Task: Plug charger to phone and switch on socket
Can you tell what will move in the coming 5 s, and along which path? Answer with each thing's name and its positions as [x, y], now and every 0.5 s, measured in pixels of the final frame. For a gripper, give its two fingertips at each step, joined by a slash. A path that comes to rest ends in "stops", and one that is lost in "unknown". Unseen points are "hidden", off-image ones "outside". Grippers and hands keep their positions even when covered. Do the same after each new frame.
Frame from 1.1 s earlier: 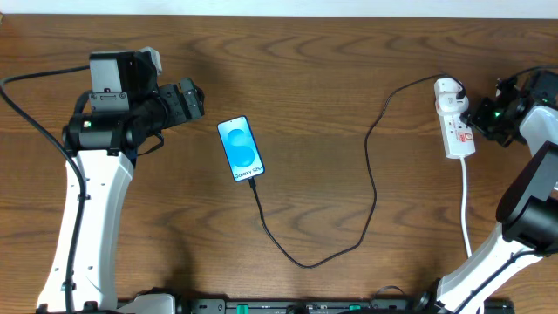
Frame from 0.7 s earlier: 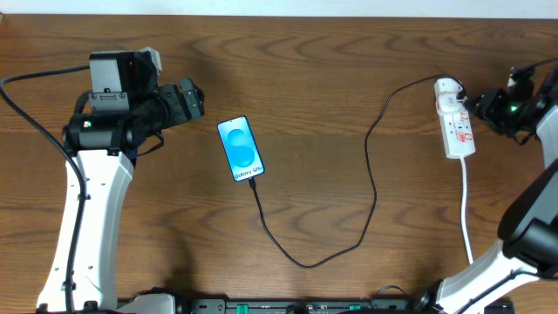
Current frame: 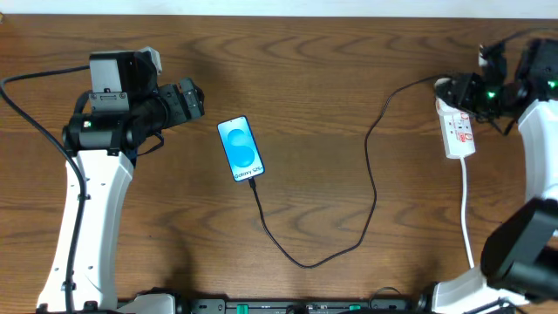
robot's left gripper: [162, 106]/[201, 93] [162, 106]/[201, 93] [162, 106]/[201, 93] [162, 106]/[201, 93] [161, 106]/[201, 93] [161, 106]/[201, 93] [161, 106]/[201, 93] [161, 106]/[201, 93] [161, 106]/[201, 93] [149, 92]/[191, 83] [131, 118]/[183, 123]
robot's right gripper: [437, 88]/[450, 94] [393, 97]/[418, 96] [396, 104]/[437, 96] [392, 109]/[432, 95] [365, 134]/[411, 103] [373, 178]/[421, 156] [368, 195]/[412, 173] stops

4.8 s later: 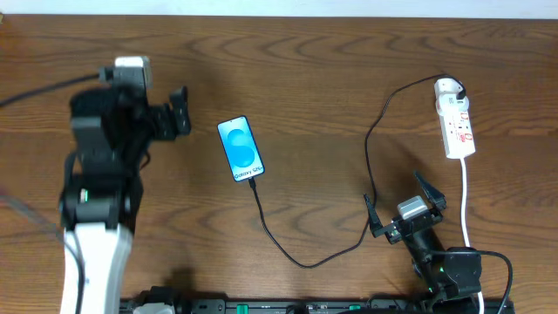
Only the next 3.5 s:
robot's left gripper: [134, 88]/[184, 90] [138, 164]/[187, 168] [146, 187]/[192, 189] stops

